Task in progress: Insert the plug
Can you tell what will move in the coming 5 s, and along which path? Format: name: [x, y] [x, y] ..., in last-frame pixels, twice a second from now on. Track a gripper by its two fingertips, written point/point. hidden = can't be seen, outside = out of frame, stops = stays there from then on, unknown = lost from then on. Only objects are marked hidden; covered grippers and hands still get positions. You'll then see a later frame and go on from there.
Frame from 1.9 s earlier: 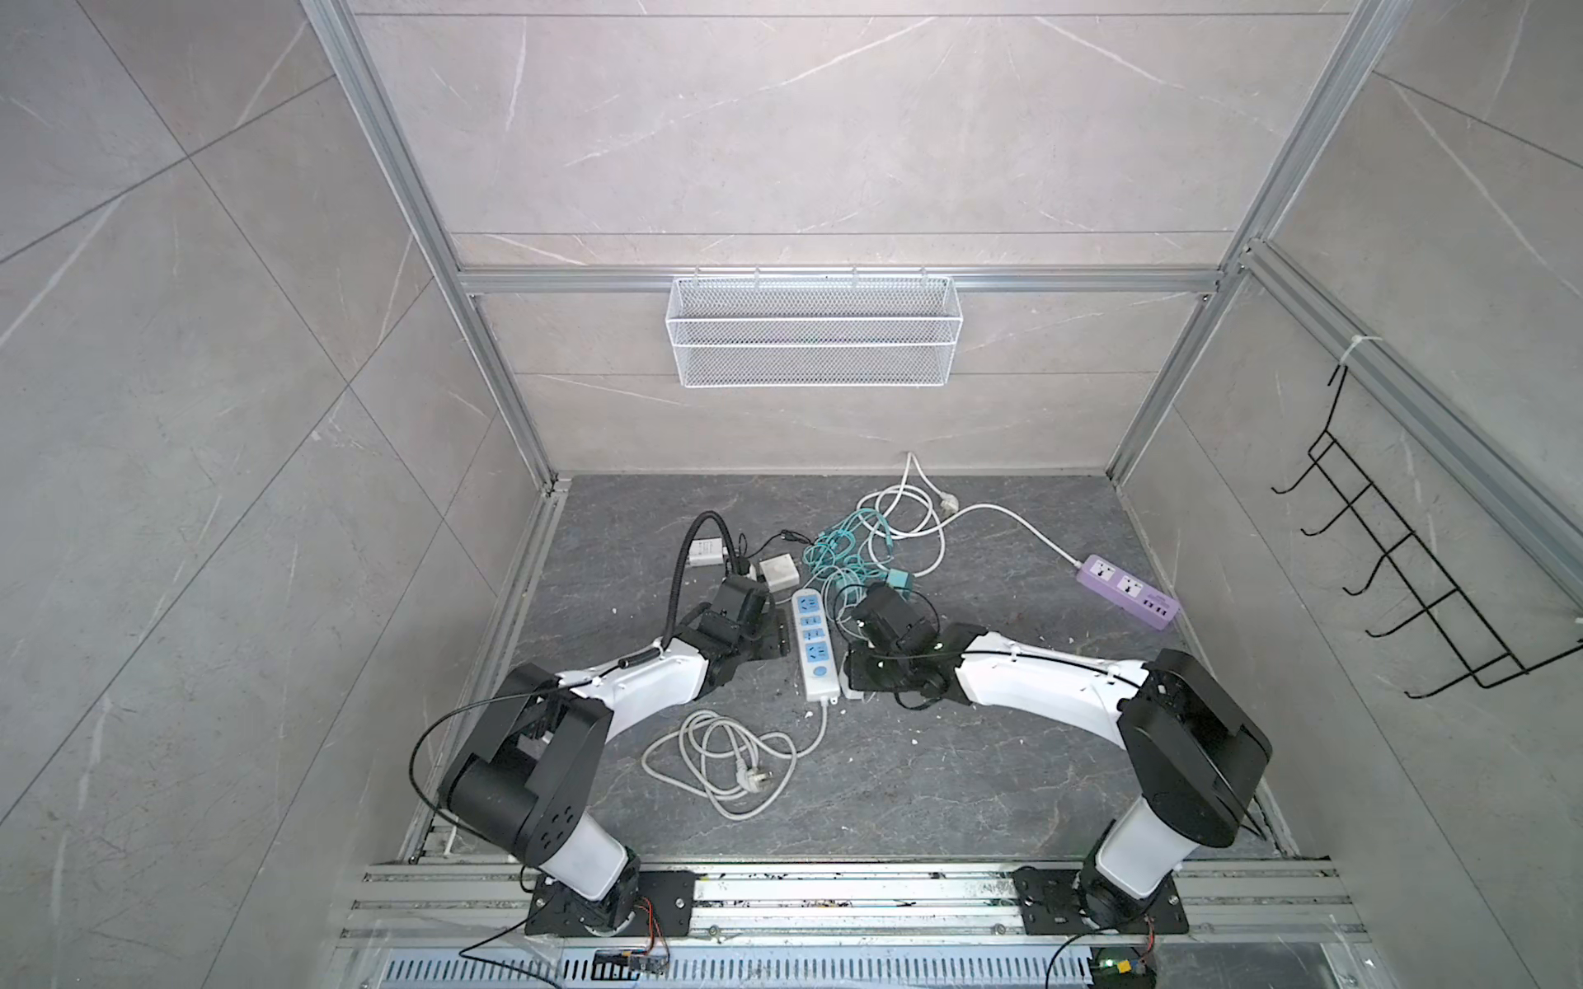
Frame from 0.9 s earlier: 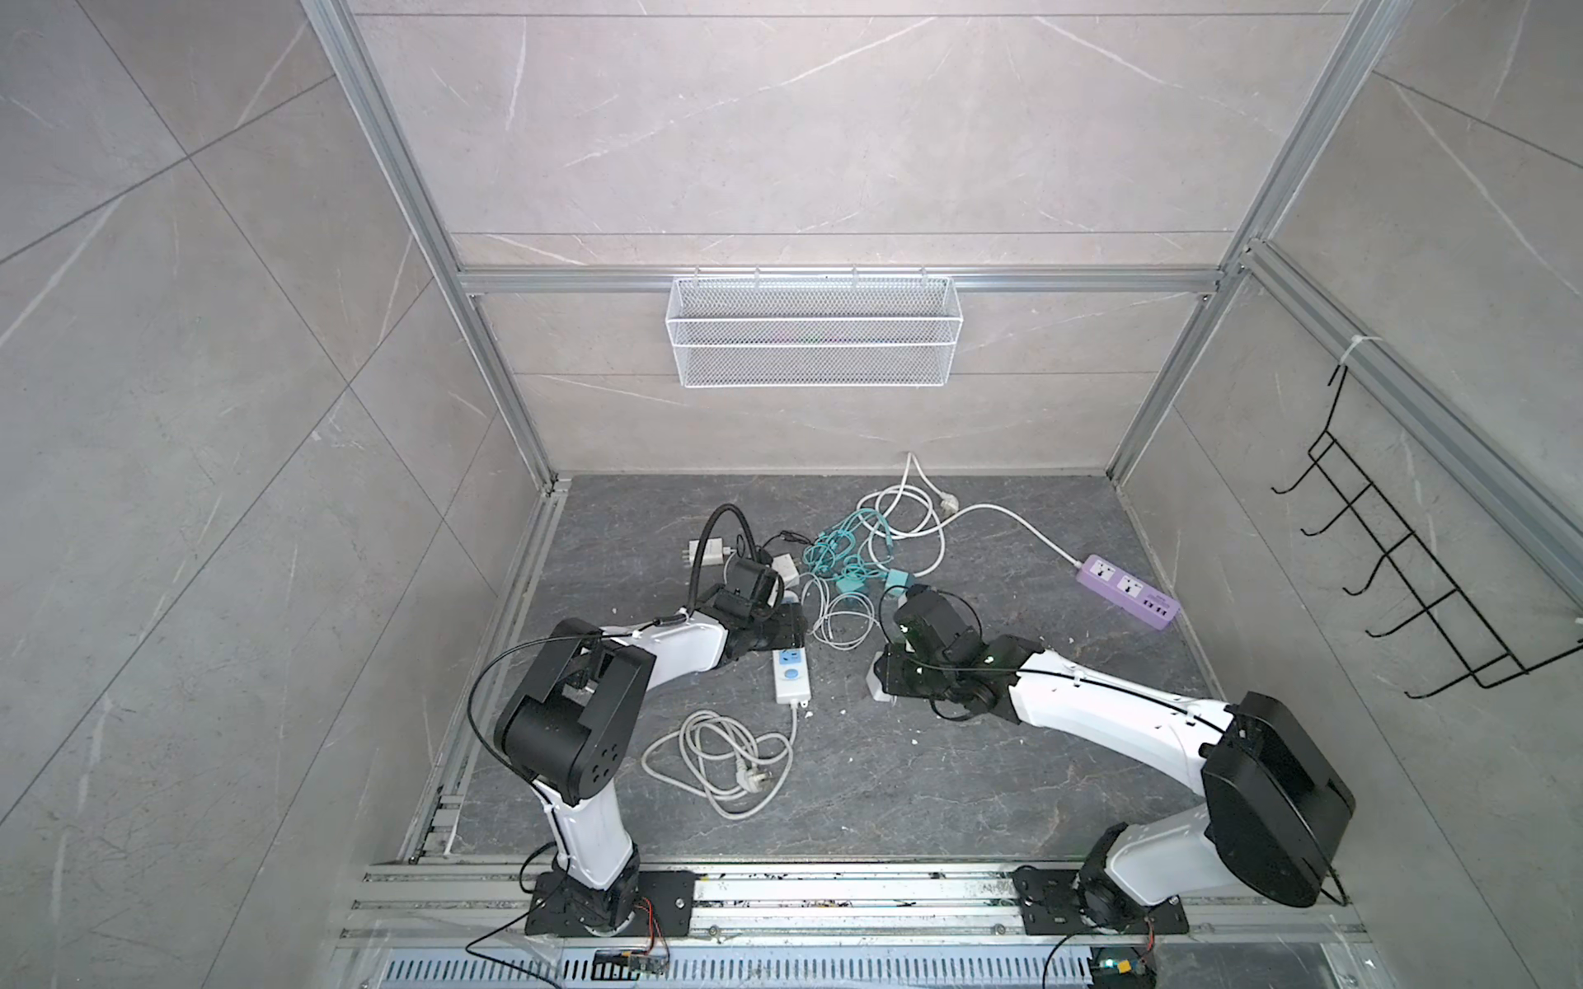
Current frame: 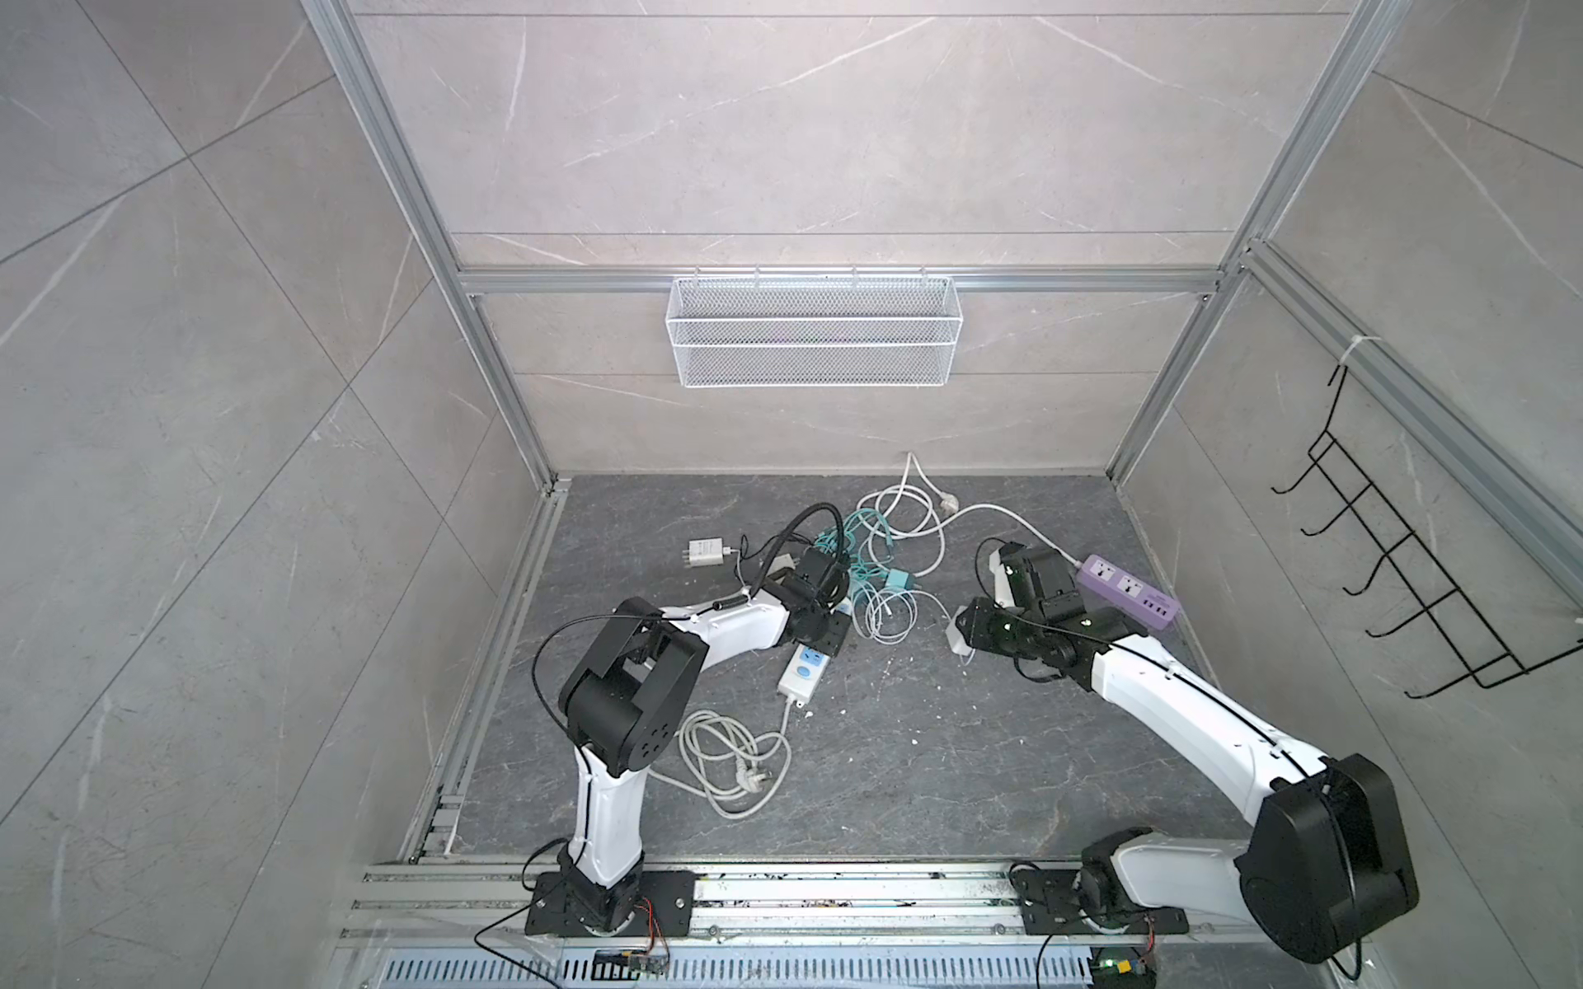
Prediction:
white power strip with blue sockets: [819, 650] [814, 687] [821, 707] [823, 707] [824, 707] [823, 708] [821, 709] [819, 710] [819, 711] [812, 708] [796, 700]
small white plug with white cable: [957, 638] [952, 643] [906, 660] [881, 656] [874, 662] [873, 666] [873, 670] [873, 673] [871, 677] [861, 679] [846, 677]
robot's left gripper: [815, 622]/[843, 635] [823, 668]/[843, 693] [829, 688]/[849, 716] [820, 690]/[846, 722] [803, 683]/[836, 719] [766, 662]/[808, 691] [747, 655]/[791, 678] [747, 650]/[791, 672] [746, 648]/[790, 670] [726, 630]/[773, 646] [714, 597]/[764, 608]
robot's right gripper: [959, 622]/[975, 626] [949, 631]/[965, 631] [899, 649]/[913, 645] [871, 653]/[885, 647] [866, 663]/[880, 656] [864, 668]/[878, 660] [861, 672]/[875, 663] [864, 671]/[879, 663] [862, 676]/[876, 667] [860, 680]/[875, 672] [842, 680]/[858, 672]

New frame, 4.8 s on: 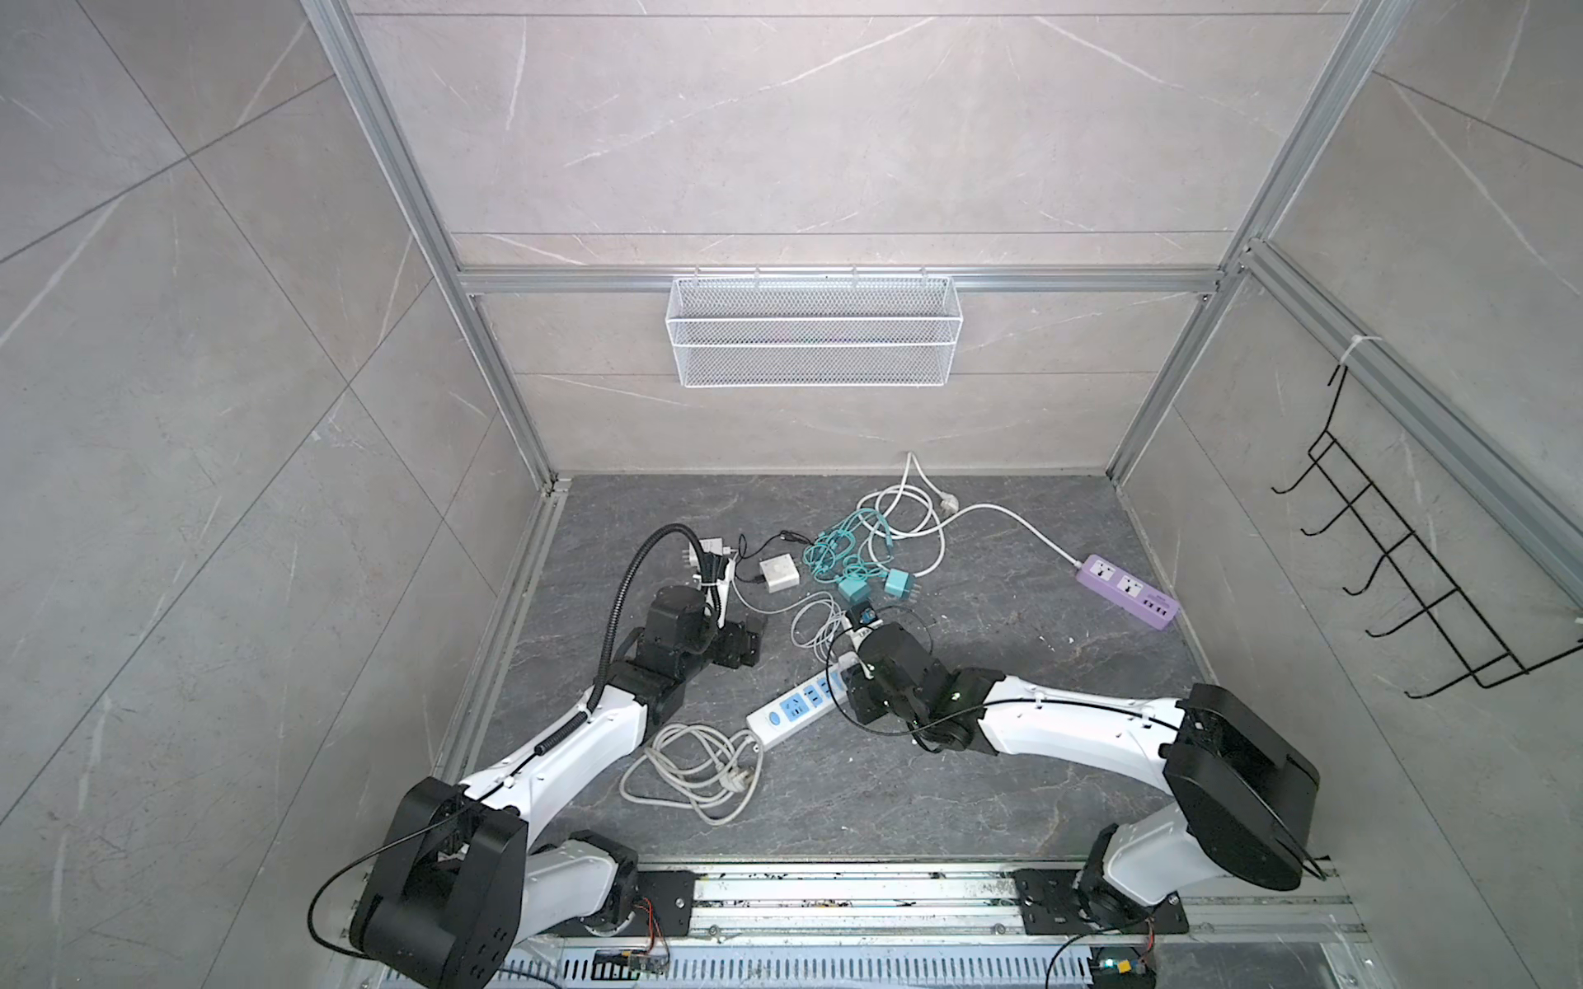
white adapter with black cable: [779, 574] [779, 574] [779, 574] hidden hidden hidden hidden hidden [772, 568] [808, 533] [840, 531]
robot's left gripper: [714, 607]/[764, 618] [707, 593]/[758, 603] [679, 585]/[735, 583] [681, 587]/[735, 582] [715, 561]/[769, 572] [766, 546]/[807, 575] [772, 550]/[807, 583] [778, 551]/[801, 575] [773, 546]/[794, 562] [807, 501]/[835, 498] [831, 509]/[852, 495]
robot's right gripper: [845, 679]/[861, 672] [828, 679]/[843, 671] [818, 674]/[833, 666] [825, 696]/[857, 677] [846, 676]/[880, 661] [883, 638]/[918, 633] [887, 643]/[921, 639] [894, 650]/[928, 646] [902, 639]/[935, 636] [884, 602]/[914, 599] [857, 568]/[887, 565]

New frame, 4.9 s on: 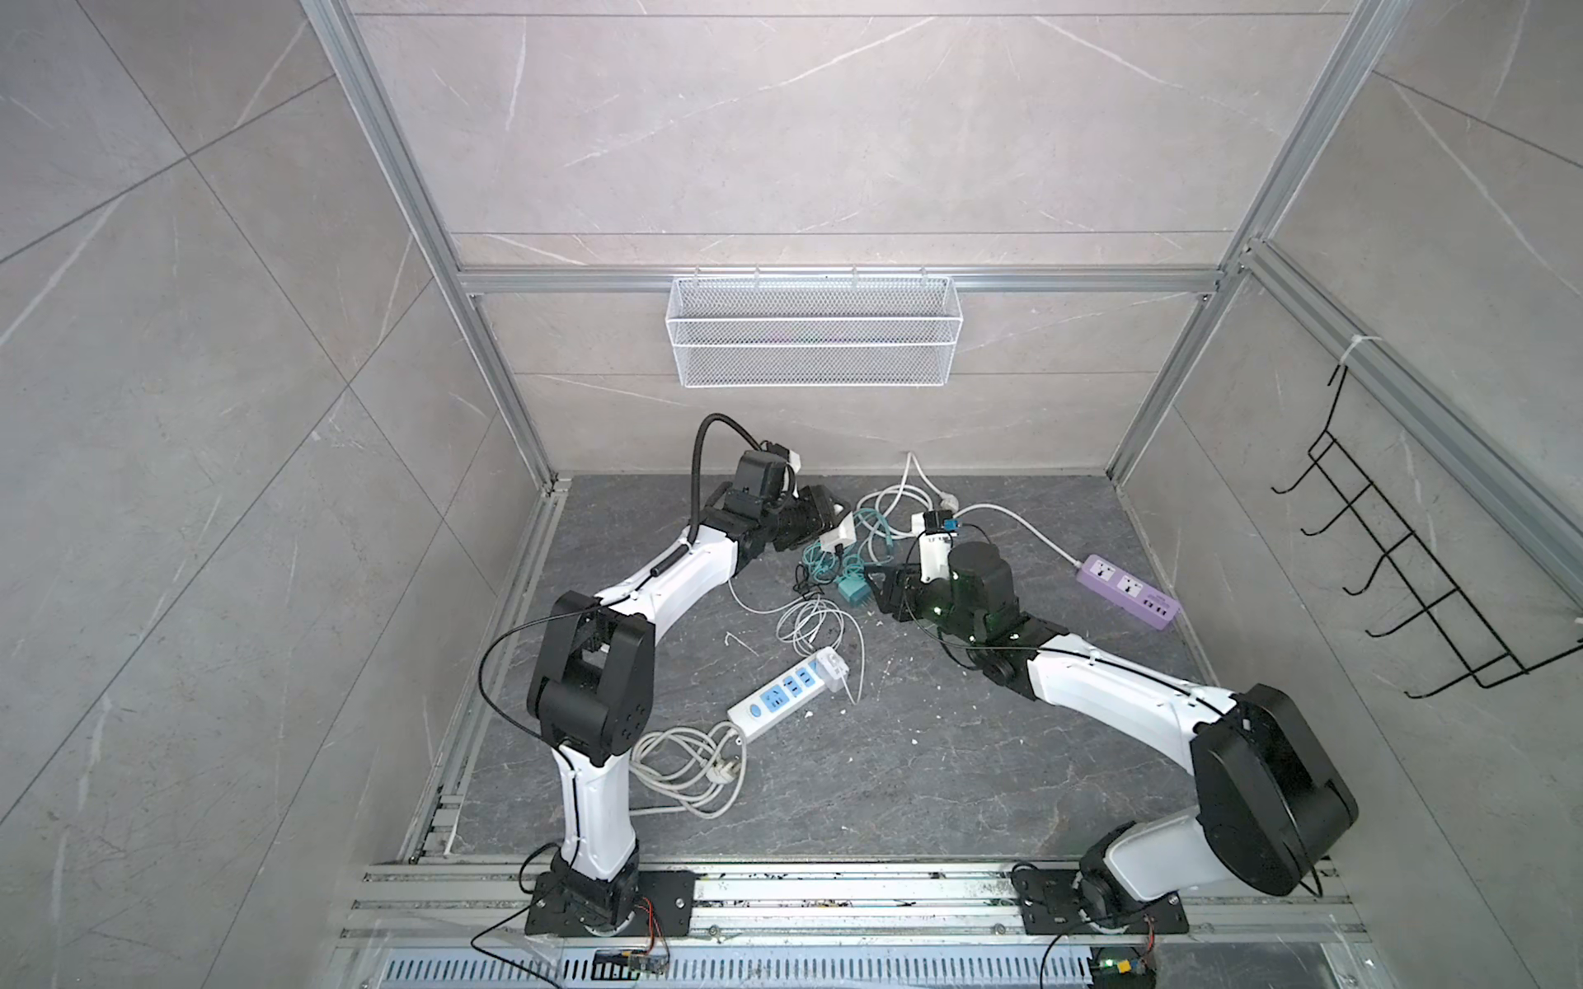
white adapter with black cable: [839, 534] [844, 524] [847, 516] [840, 513] [849, 529] [877, 559] stops
robot's left gripper: [827, 517]/[849, 504] [837, 511]/[856, 496] [836, 515]/[853, 499] [831, 512]/[848, 495] [798, 506]/[842, 498] [798, 527]/[835, 574] [853, 545]/[869, 604] [866, 538]/[877, 594] [871, 549]/[878, 591] [874, 552]/[880, 587] [873, 545]/[883, 578]
robot's right gripper: [864, 571]/[894, 568] [835, 553]/[865, 549] [832, 533]/[864, 529] [832, 522]/[848, 520] [833, 538]/[848, 534] [884, 555]/[898, 552] [876, 572]/[890, 570] [872, 580]/[885, 579] [868, 577]/[881, 576] [871, 572]/[885, 571] [878, 560]/[904, 560]

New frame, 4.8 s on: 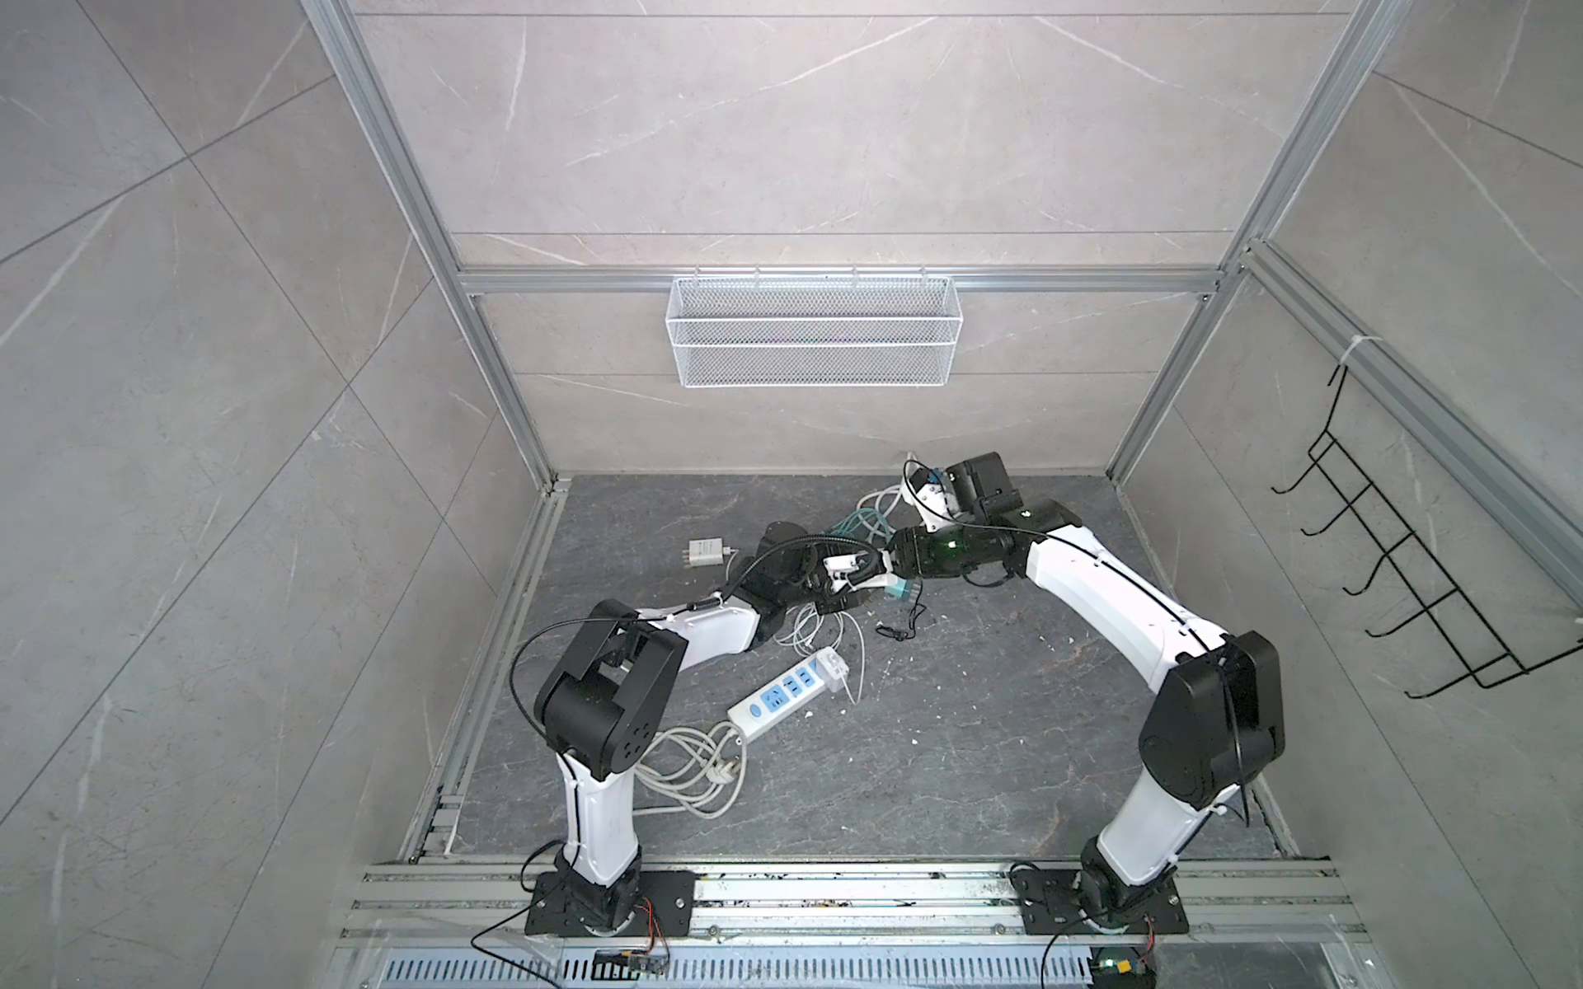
white adapter with black cable: [878, 574] [873, 564] [869, 555] [865, 547] [863, 545] [862, 548] [861, 547] [861, 546] [871, 544] [885, 540] [845, 584]
robot's left gripper: [872, 549]/[881, 582] [871, 542]/[884, 574] [862, 534]/[879, 562] [858, 536]/[878, 562] [857, 533]/[878, 559] [858, 540]/[878, 566] [860, 541]/[880, 567] [861, 542]/[881, 568] [854, 535]/[885, 573] [819, 517]/[860, 562] [704, 530]/[765, 547]
robot's right gripper: [877, 564]/[904, 563] [895, 565]/[924, 566] [920, 596]/[948, 597] [858, 592]/[884, 589] [857, 578]/[884, 575] [873, 539]/[899, 539] [859, 541]/[880, 542] [859, 545]/[871, 546] [870, 543]/[883, 543] [889, 537]/[904, 536] [832, 590]/[847, 585]

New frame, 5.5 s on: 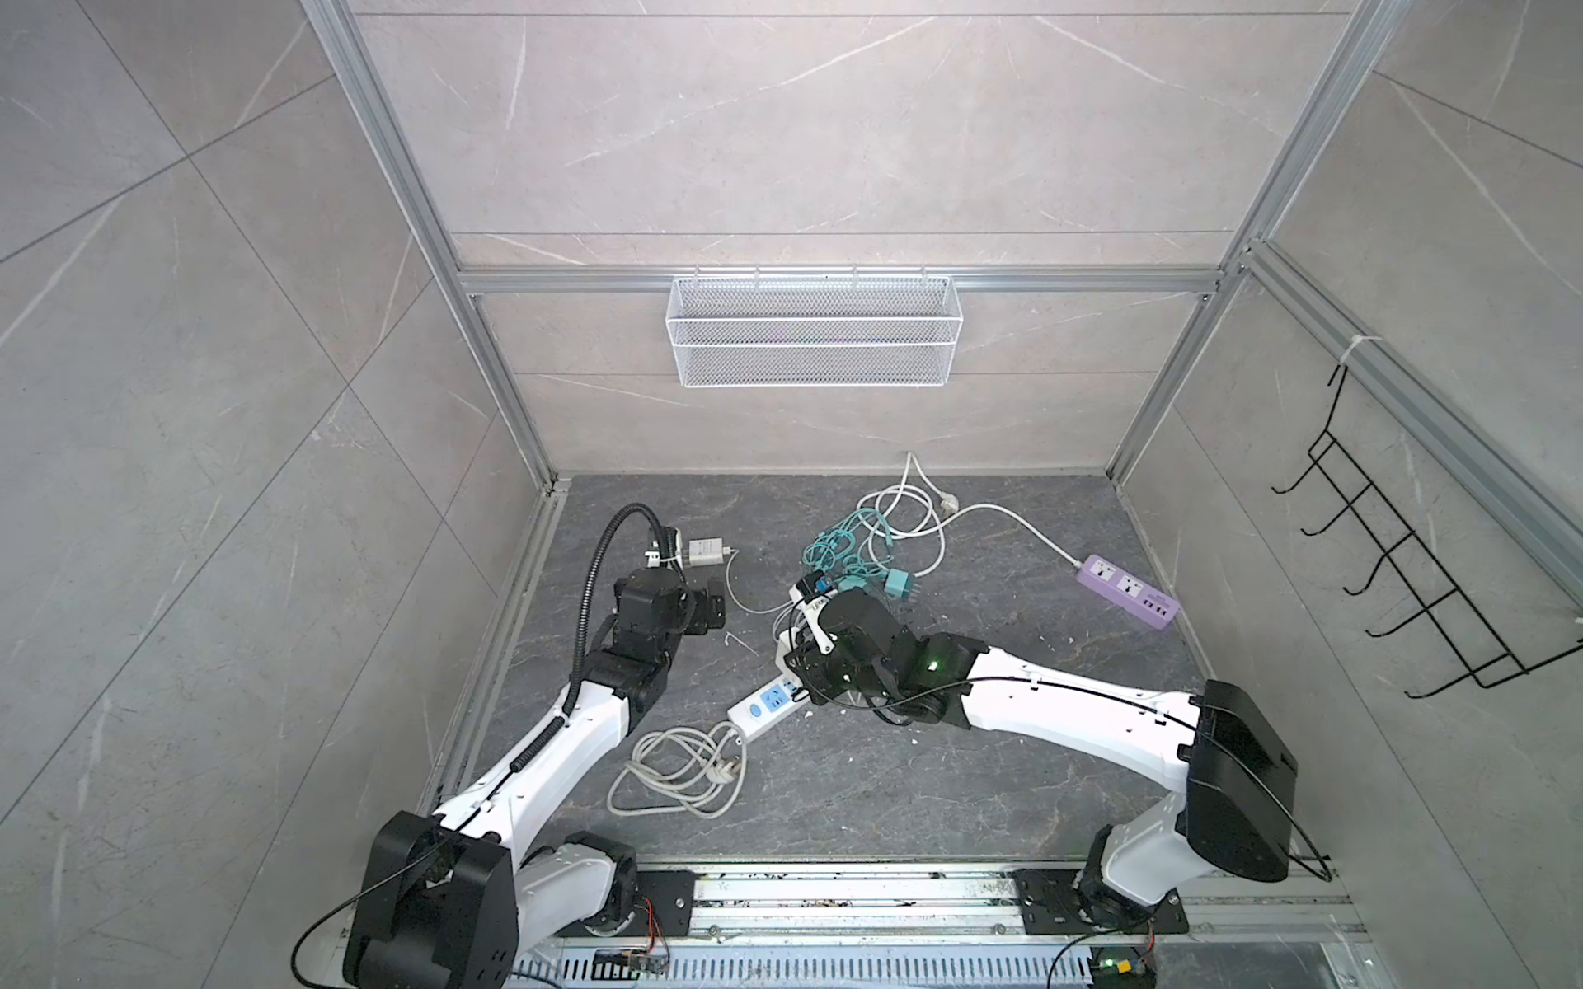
white adapter with black cable: [791, 640] [840, 626] [852, 634] [824, 660] [789, 677] [766, 684] [758, 689] [757, 690] [759, 692] [759, 701] [758, 706]
robot's left gripper: [648, 579]/[711, 578] [657, 579]/[718, 576] [659, 593]/[720, 588] [658, 598]/[718, 590] [646, 601]/[706, 588] [634, 600]/[694, 584] stops
robot's right gripper: [788, 659]/[805, 650] [863, 615]/[883, 606] [843, 661]/[861, 650] [815, 674]/[833, 663] [787, 686]/[803, 675] [760, 686]/[776, 675] stops

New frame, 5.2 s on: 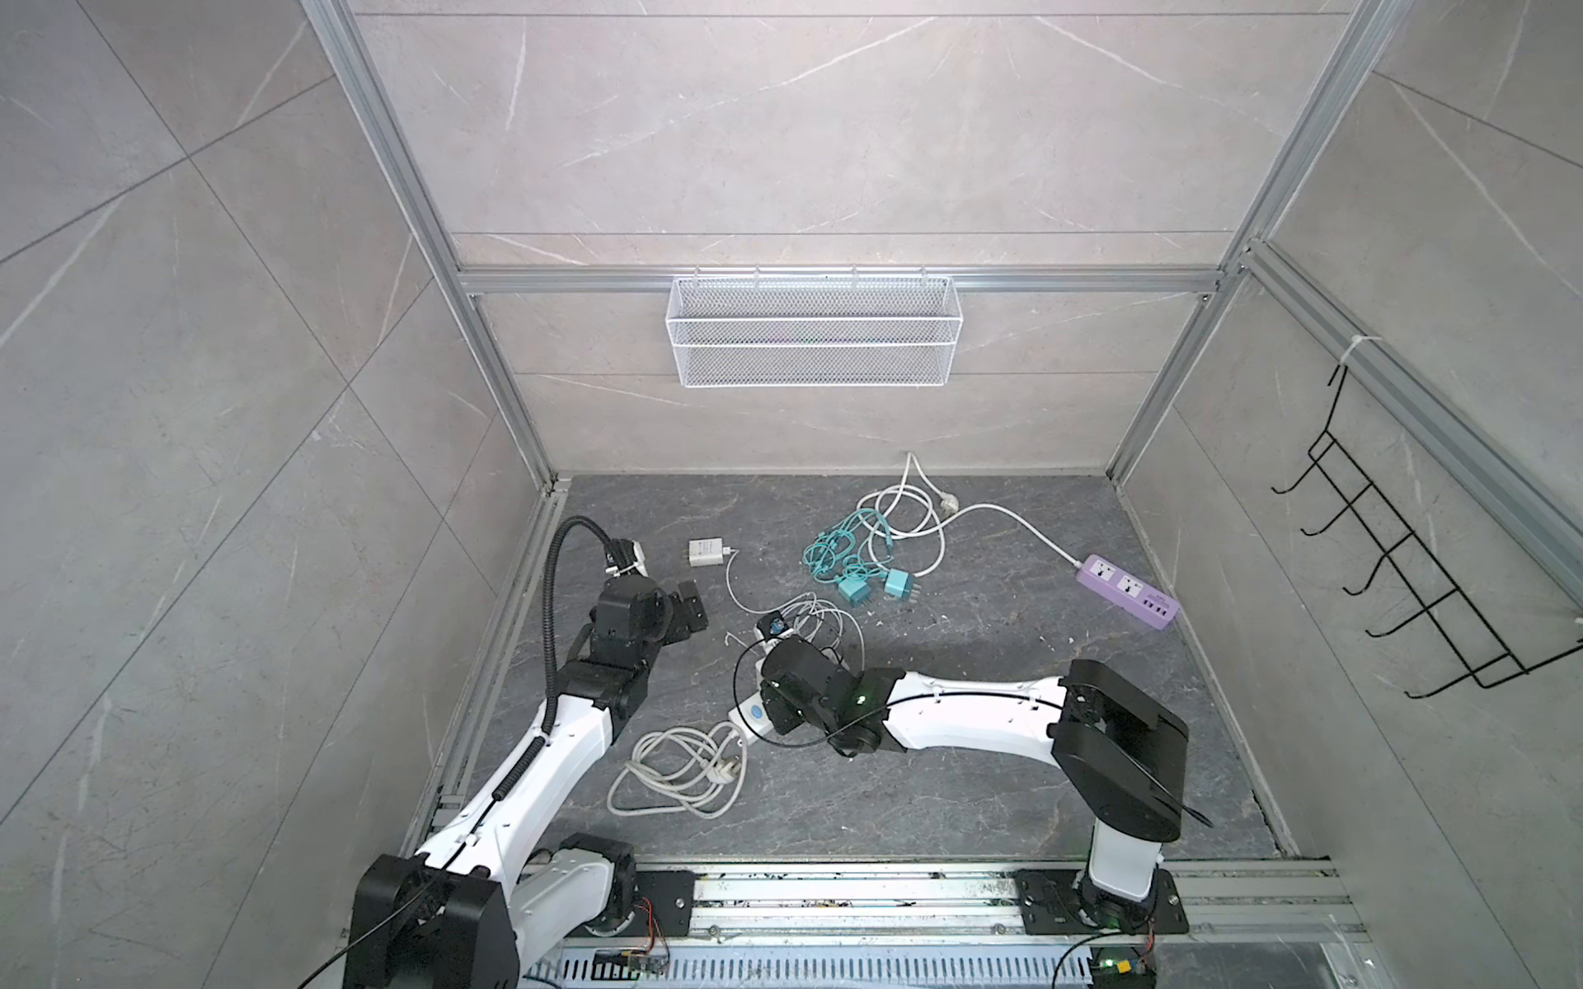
flat white charger: [707, 551] [707, 551] [707, 551] [707, 551] [707, 551] [707, 551] [712, 553] [733, 560] [754, 568] hidden hidden
robot's left gripper: [628, 604]/[688, 585] [626, 601]/[686, 582] [631, 590]/[689, 571] [634, 588]/[691, 568] [644, 592]/[698, 573] [657, 561]/[708, 542] [675, 543]/[723, 529] [690, 555]/[731, 541] [743, 591]/[783, 576] [702, 543]/[755, 552] [712, 541]/[746, 572]
robot's right gripper: [765, 687]/[782, 677] [763, 693]/[780, 682] [763, 695]/[781, 685] [761, 697]/[780, 688] [760, 699]/[778, 690] [765, 738]/[795, 717] [781, 697]/[814, 679] [815, 675]/[848, 660] [833, 654]/[864, 642] [837, 651]/[868, 639] [835, 640]/[865, 629]

